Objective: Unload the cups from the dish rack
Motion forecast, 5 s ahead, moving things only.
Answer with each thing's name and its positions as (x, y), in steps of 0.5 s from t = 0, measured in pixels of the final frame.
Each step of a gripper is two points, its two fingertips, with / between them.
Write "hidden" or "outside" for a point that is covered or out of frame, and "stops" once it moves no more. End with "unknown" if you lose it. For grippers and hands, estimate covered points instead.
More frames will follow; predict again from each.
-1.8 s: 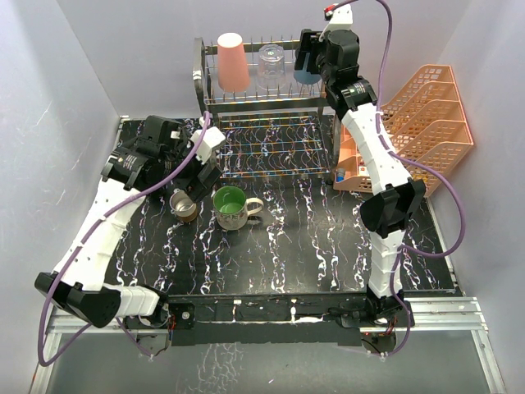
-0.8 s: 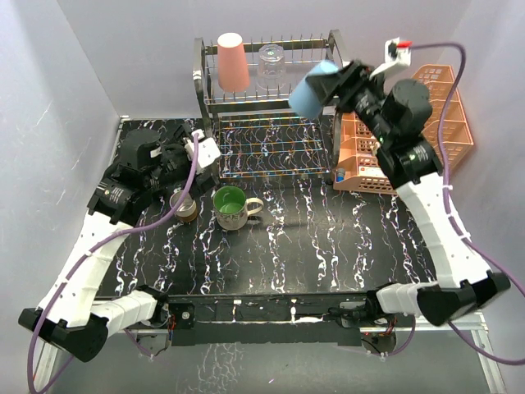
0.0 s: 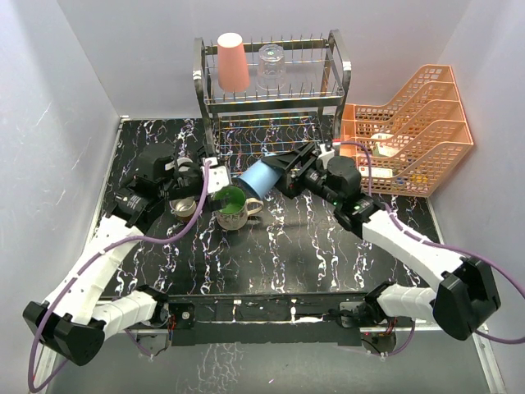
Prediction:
blue cup: (261, 177) (243, 191) (234, 192) (239, 189) (257, 188) (271, 193) (271, 199) stops
robot's left gripper: (225, 161)/(234, 195) (227, 172)/(232, 189) (227, 177)/(228, 180) (231, 171)/(232, 173) (253, 179)/(254, 182) (270, 180)/(271, 182) (267, 191)/(267, 193) (261, 180)/(268, 202) (237, 142)/(253, 170) (191, 164)/(214, 187) (189, 174)/(212, 196)
robot's right gripper: (263, 160)/(267, 176) (243, 174)/(243, 192) (239, 175)/(236, 194) (280, 185)/(290, 205) (315, 186)/(334, 201) (325, 185)/(347, 198) (330, 180)/(354, 192) (332, 164)/(359, 175) (330, 115)/(359, 121) (298, 61)/(326, 65) (268, 64)/(296, 64)

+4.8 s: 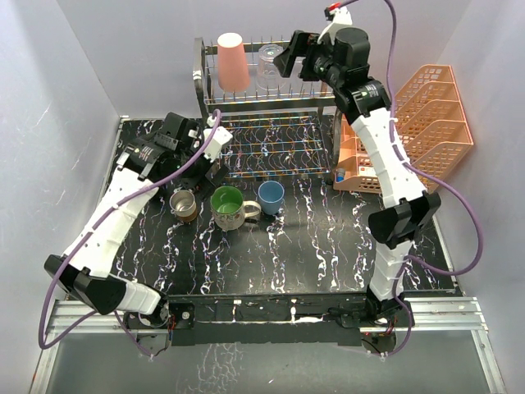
clear glass: (271, 67) (271, 66) (271, 63) (272, 51) (283, 51) (293, 105) (292, 160) (294, 170) (295, 173) (293, 181) (292, 187)
robot's left gripper: (189, 170)/(213, 192) (190, 178)/(212, 201) (192, 183)/(213, 207) (193, 182)/(214, 206) (198, 170)/(219, 196) (213, 139)/(231, 173) (257, 151)/(265, 185) (270, 153)/(275, 175) (281, 163)/(282, 167) (286, 165)/(287, 168) (290, 160)/(291, 162)
robot's right gripper: (275, 59)/(303, 61) (259, 66)/(288, 64) (258, 65)/(283, 60) (256, 59)/(282, 54) (270, 31)/(298, 27) (283, 110)/(300, 108) (287, 162)/(291, 174) (290, 161)/(289, 178) (289, 162)/(287, 180) (293, 170)/(290, 192) (313, 188)/(314, 211)

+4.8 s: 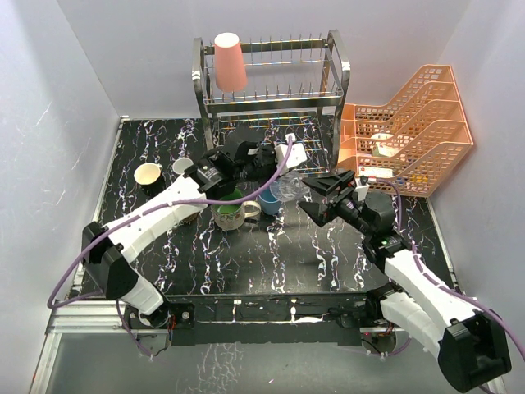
clear glass: (290, 187) (296, 186) (299, 191) (296, 199) (294, 207) stops
robot's left gripper: (286, 168)/(287, 171) (295, 166)/(296, 168) (302, 179)/(302, 180) (300, 188)/(301, 189) (297, 188)/(300, 196) (297, 177)/(306, 198) (288, 168)/(299, 193) (218, 136)/(238, 160) (192, 146)/(215, 166) stops
robot's right gripper: (303, 179)/(300, 202) (326, 203)/(333, 226) (341, 198)/(356, 219) (340, 178)/(362, 196) (356, 182)/(382, 202) (352, 187)/(382, 199) (364, 173)/(396, 186) (349, 99)/(377, 107) (241, 61)/(268, 55) (224, 73)/(250, 63) (215, 69)/(239, 57)

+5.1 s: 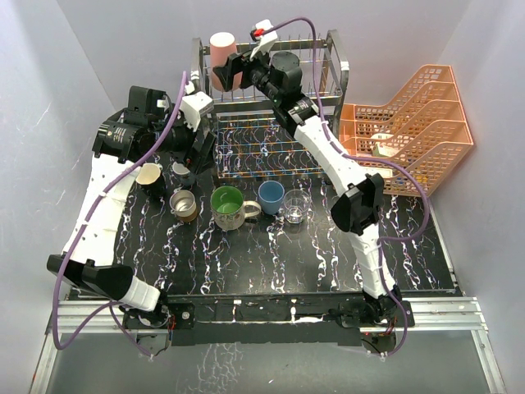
tall pink cup: (225, 62) (223, 62) (231, 51) (252, 27) (270, 56) (276, 129) (263, 159) (254, 173) (262, 178) (267, 208) (258, 239)
robot's left gripper: (192, 144)/(215, 164) (191, 144)/(215, 162) (188, 136)/(213, 155) (187, 131)/(213, 150) (185, 124)/(210, 150) (189, 140)/(210, 171) (221, 155)/(234, 189) (237, 167)/(239, 176) (249, 165)/(249, 167) (263, 189)/(263, 190) (254, 230)/(254, 232)
robot's right gripper: (214, 69)/(238, 57) (213, 64)/(233, 52) (216, 61)/(234, 50) (246, 24)/(267, 15) (272, 55)/(291, 48) (278, 128)/(290, 129) (266, 147)/(274, 161) (255, 160)/(259, 178) (266, 171)/(270, 195) (306, 195)/(326, 212) (325, 192)/(350, 207)

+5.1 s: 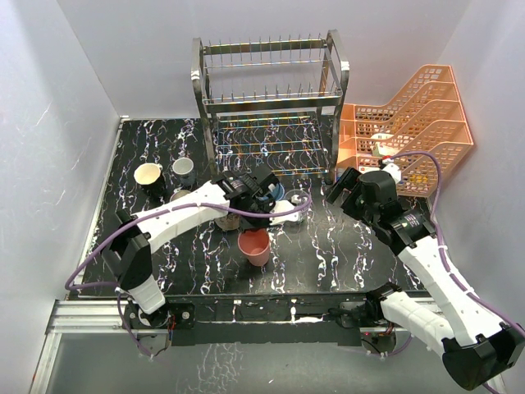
small metal cup with brown band: (184, 206) hidden (184, 206) (184, 206) (185, 208) (187, 208) (188, 200) (189, 192) (195, 186) (201, 183) (201, 183)
robot's left gripper: (255, 229)/(255, 231) (253, 199)/(257, 229) (171, 170)/(196, 191) (154, 185)/(183, 197) (154, 203)/(183, 206) (156, 205)/(183, 205) (159, 200)/(185, 200) (160, 183)/(187, 185) (163, 161)/(189, 167) (161, 185)/(187, 189) (163, 206)/(188, 208)
robot's right gripper: (327, 192)/(352, 207) (335, 189)/(362, 203) (356, 179)/(385, 194) (361, 182)/(391, 194) (368, 196)/(395, 210) (356, 194)/(384, 202) (346, 192)/(374, 195) (345, 190)/(373, 192) stops

